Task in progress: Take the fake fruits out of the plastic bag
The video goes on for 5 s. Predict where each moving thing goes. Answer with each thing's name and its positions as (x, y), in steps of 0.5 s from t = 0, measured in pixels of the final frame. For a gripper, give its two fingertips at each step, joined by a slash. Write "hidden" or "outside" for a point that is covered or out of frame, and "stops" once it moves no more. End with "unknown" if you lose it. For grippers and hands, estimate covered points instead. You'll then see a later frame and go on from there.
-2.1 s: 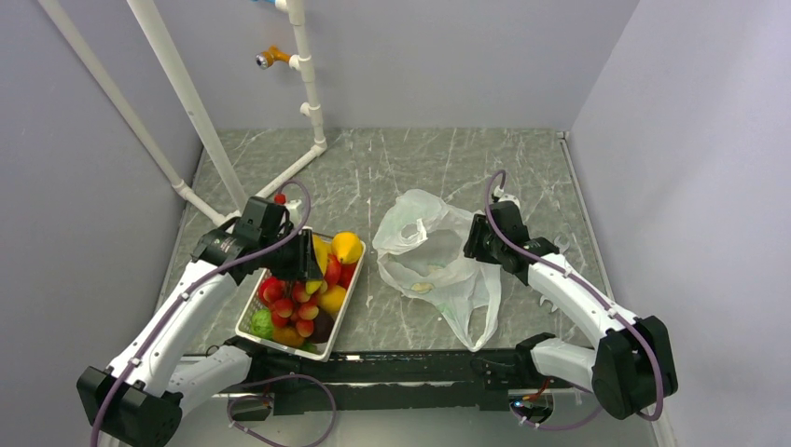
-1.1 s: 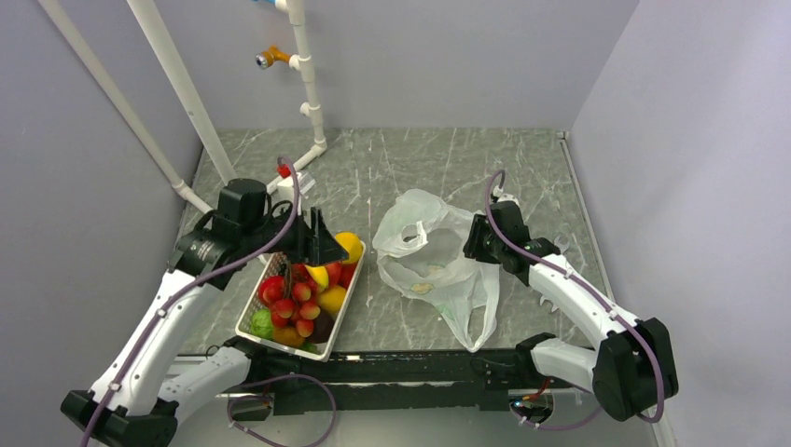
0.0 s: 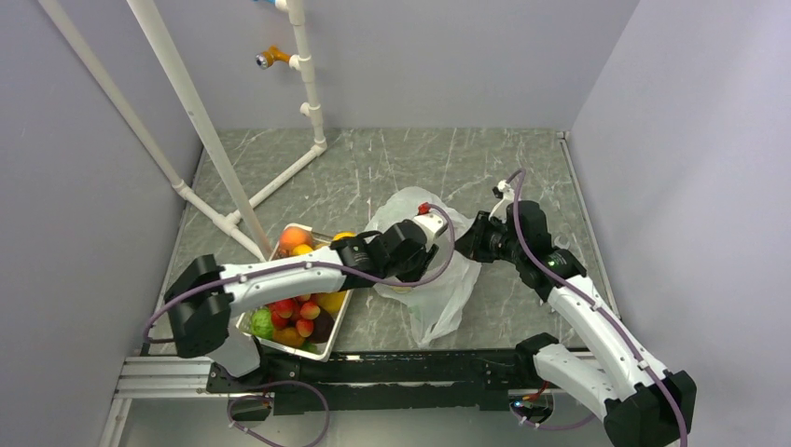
white plastic bag: (424, 259) (421, 257) (422, 245) (420, 234) (419, 245) (420, 245) (419, 245) (428, 266) (433, 277) (428, 267) (433, 288)
round green fake fruit: hidden hidden hidden hidden hidden hidden (422, 217) hidden hidden (430, 236) hidden
robot's left gripper: (414, 263)/(425, 271) (405, 237)/(417, 242) (393, 215)/(415, 223) (387, 211)/(411, 219) (392, 213)/(416, 220) (390, 222)/(413, 230) (382, 240)/(403, 248) (403, 248)/(419, 255) (419, 257)/(431, 263) (417, 249)/(430, 256) (411, 267)/(426, 274)
robot's right gripper: (454, 244)/(456, 245) (453, 245)/(455, 245) (453, 245)/(455, 245) (453, 247)/(458, 248) (445, 230)/(477, 230) (430, 224)/(457, 218) (434, 200)/(435, 200) (446, 241)/(446, 241) (451, 257)/(451, 257) (440, 230)/(440, 230) (450, 267)/(451, 267)

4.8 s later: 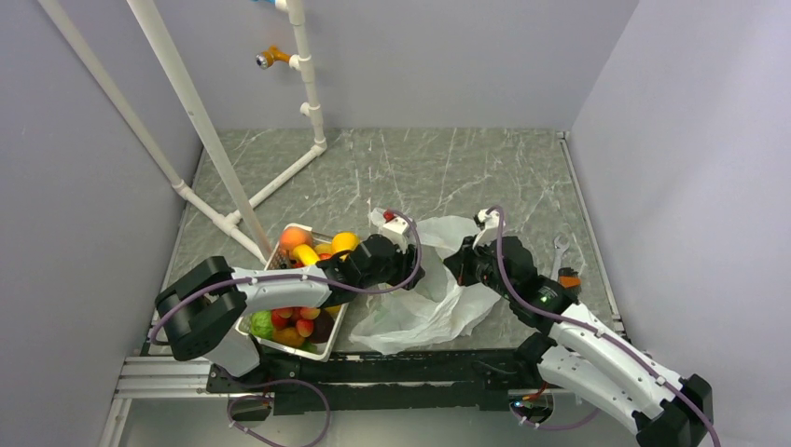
white plastic bag: (430, 285) (439, 294) (440, 287) (442, 279) (443, 281) (444, 277) (445, 280) (446, 284) (447, 285) (452, 266) (450, 250)
round green fake fruit: hidden hidden hidden (450, 249) hidden hidden hidden hidden hidden (439, 286) (378, 288)
robot's left gripper: (411, 266)/(424, 273) (416, 263)/(432, 271) (425, 270)/(439, 277) (430, 269)/(445, 276) (430, 267)/(445, 274) (439, 252)/(458, 260) (432, 255)/(456, 265) (428, 261)/(452, 273) (433, 264)/(449, 273) (431, 285)/(445, 297) (363, 289)/(380, 302)
robot's right gripper: (446, 259)/(446, 259) (456, 281)/(462, 281) (446, 250)/(479, 254) (457, 222)/(487, 229) (469, 207)/(493, 214) (456, 225)/(470, 231) (448, 237)/(459, 243) (444, 243)/(447, 245) (445, 246)/(446, 246) (459, 221)/(460, 221) (464, 200)/(475, 204)

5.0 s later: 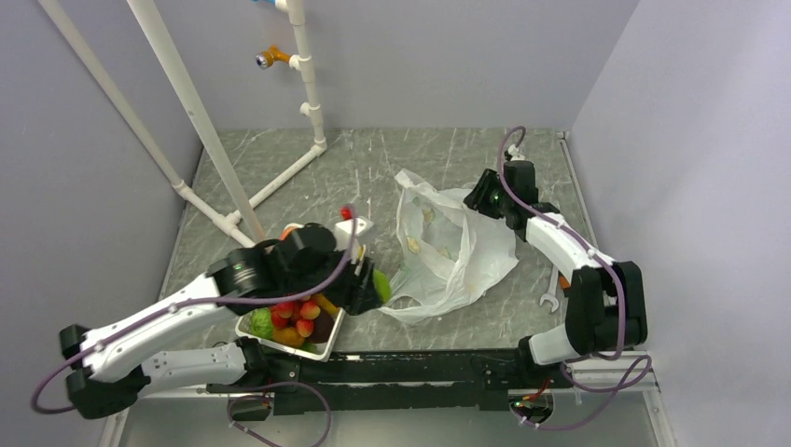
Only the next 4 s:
round green fake fruit: (376, 288) (328, 300) (332, 305) (329, 303) stops
robot's left gripper: (364, 289)/(381, 302) (305, 301)/(327, 310) (330, 304)/(349, 318) (314, 297)/(332, 313) (313, 297)/(332, 315) (310, 291)/(339, 317) (321, 286)/(353, 310) (312, 257)/(343, 282) (190, 236)/(198, 268)
robot's right gripper: (464, 200)/(475, 204) (459, 201)/(475, 205) (448, 204)/(473, 205) (448, 212)/(473, 213) (448, 215)/(473, 216) (449, 219)/(474, 220) (449, 222)/(478, 223) (468, 207)/(504, 209) (507, 199)/(546, 200)

